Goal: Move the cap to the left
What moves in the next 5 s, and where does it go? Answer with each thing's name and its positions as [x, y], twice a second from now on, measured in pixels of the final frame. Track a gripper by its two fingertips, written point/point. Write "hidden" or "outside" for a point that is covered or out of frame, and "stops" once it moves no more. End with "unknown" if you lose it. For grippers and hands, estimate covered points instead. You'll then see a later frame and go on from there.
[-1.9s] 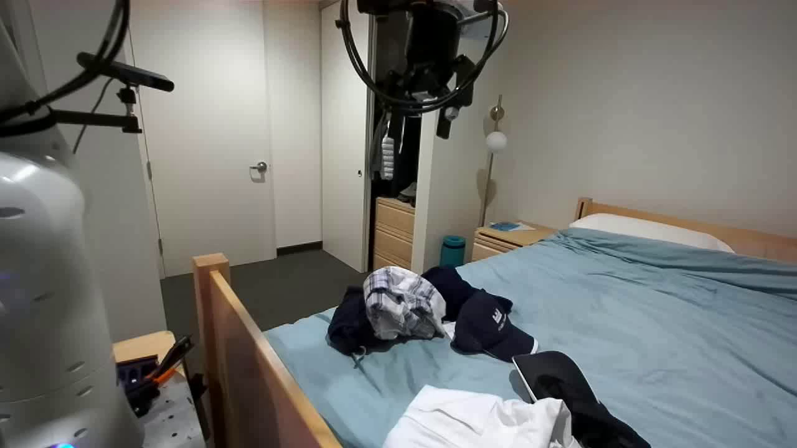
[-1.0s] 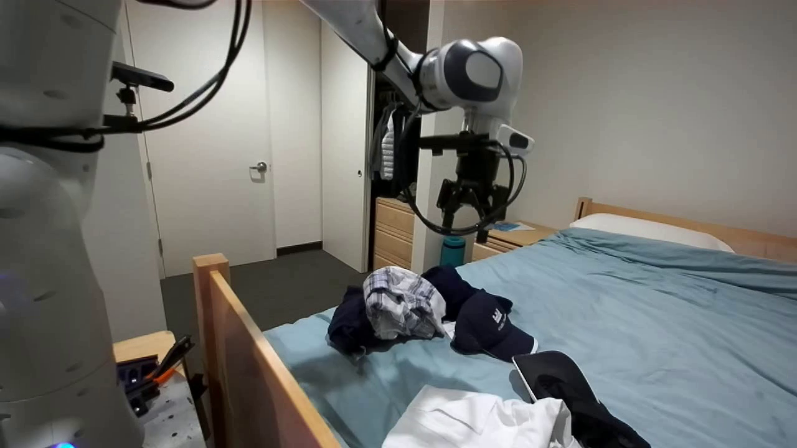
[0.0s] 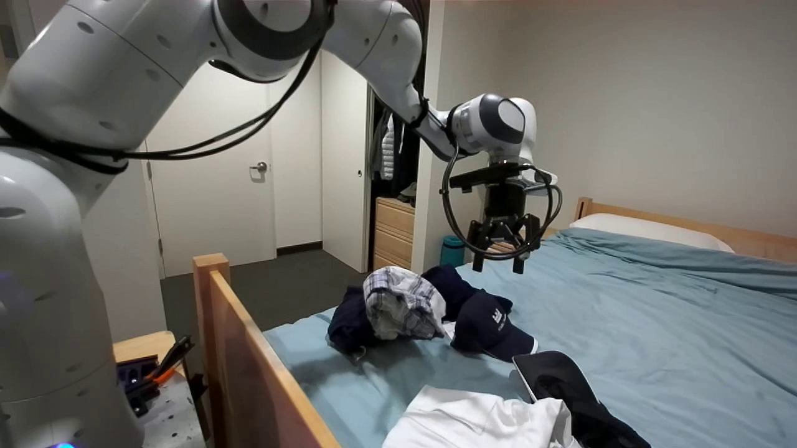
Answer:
gripper: [516, 272]/[480, 271] [514, 316]/[479, 311] [502, 355]/[467, 346] [514, 369]/[477, 362] [519, 372]/[498, 368] [512, 370]/[510, 370] [517, 370]/[510, 369] [537, 361]/[511, 358] [563, 317]/[526, 316] [558, 322]/[521, 320] [552, 321]/[514, 319]

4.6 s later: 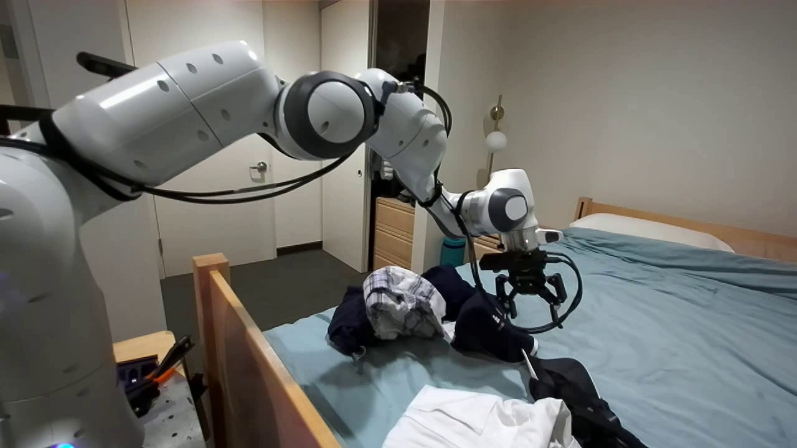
black cap with white trim: [580, 406] [580, 406] [580, 406] [581, 406] [579, 409] [576, 392] [569, 317] [561, 263] [544, 270] [528, 287] [548, 301]
gripper: [554, 320]/[517, 318] [550, 325]/[512, 323] [537, 358]/[500, 356] [550, 367]/[521, 366] [538, 370]/[528, 370] [542, 354]/[539, 354] [573, 270]/[570, 270] [554, 218]/[552, 217] [539, 226]/[537, 225] [526, 256]/[525, 255] [554, 276]/[553, 275]

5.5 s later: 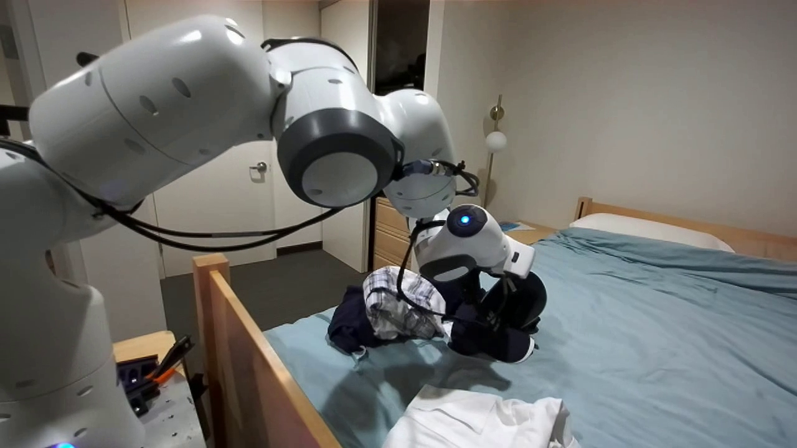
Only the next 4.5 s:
black cap with white trim: [512, 306] [513, 318] [514, 331] stops
gripper: [513, 280]/[512, 278] [496, 307]/[491, 289] [481, 264]/[467, 234] [460, 233]/[445, 203] [457, 252]/[443, 222] [477, 272]/[462, 241] [494, 263]/[480, 234] [483, 264]/[470, 237] [461, 246]/[448, 223] [440, 226]/[425, 206]

